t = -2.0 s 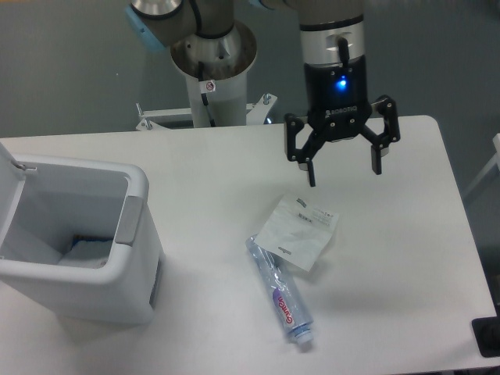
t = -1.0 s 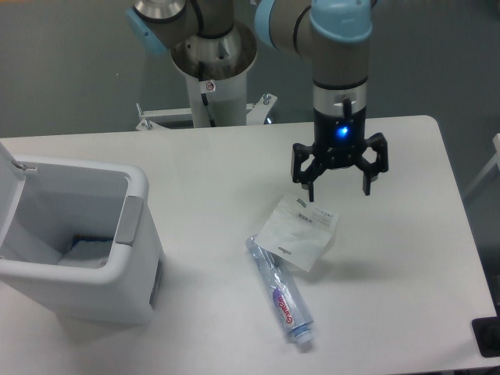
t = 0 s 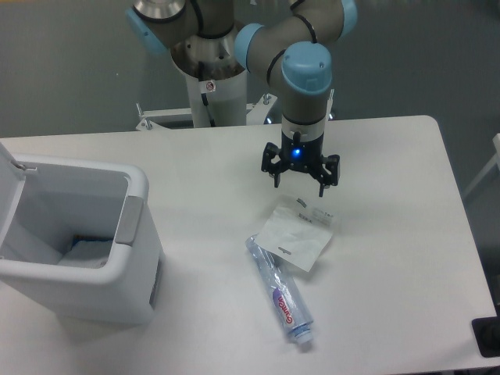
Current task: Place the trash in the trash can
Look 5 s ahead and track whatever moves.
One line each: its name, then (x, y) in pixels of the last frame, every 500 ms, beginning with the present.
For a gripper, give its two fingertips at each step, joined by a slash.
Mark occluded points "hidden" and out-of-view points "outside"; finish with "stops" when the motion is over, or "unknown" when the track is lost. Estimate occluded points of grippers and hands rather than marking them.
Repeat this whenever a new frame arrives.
white plastic packet: (298, 232) (298, 232) (298, 232) (298, 232) (302, 241) (323, 248) (343, 255) (355, 248) (234, 191) (39, 160) (22, 169)
gripper: (320, 194)/(279, 185) (313, 202)/(274, 191) (310, 212)/(273, 200) (310, 219)/(273, 206) (298, 219)/(287, 215) (304, 222)/(304, 222) (338, 226)/(338, 226) (339, 221)/(339, 221) (230, 168)/(230, 168) (63, 139)/(63, 139) (42, 144)/(42, 144)

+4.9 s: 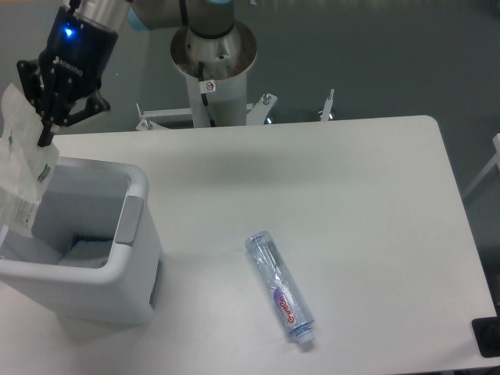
white plastic packet: (21, 166) (28, 195) (86, 252) stops
gripper: (42, 143)/(42, 143) (53, 173)/(53, 173) (83, 180)/(33, 149) (220, 179)/(158, 164) (352, 205)/(298, 205) (378, 251)/(334, 261) (367, 294)/(325, 306) (343, 313)/(301, 324) (326, 316)/(284, 326) (322, 314)/(281, 324) (313, 318)/(282, 326)

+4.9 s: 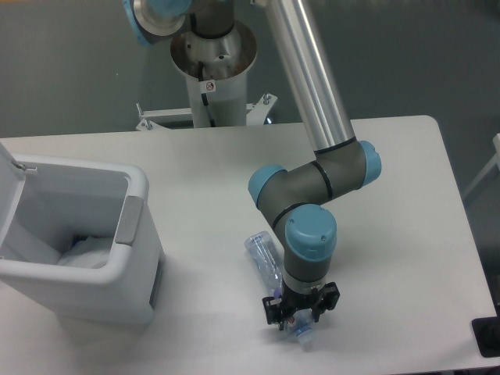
clear plastic bottle: (280, 287) (280, 286) (281, 284) (296, 270) (301, 249) (245, 212) (102, 203) (72, 226) (58, 241) (94, 231) (99, 226)
gripper: (314, 318)/(282, 326) (312, 319)/(283, 326) (313, 318)/(283, 325) (329, 315)/(297, 323) (357, 283)/(319, 293) (306, 221)/(252, 229) (130, 233)/(71, 229) (75, 275)/(21, 268) (63, 281)/(11, 273) (77, 275)/(3, 263) (296, 257)/(222, 265)

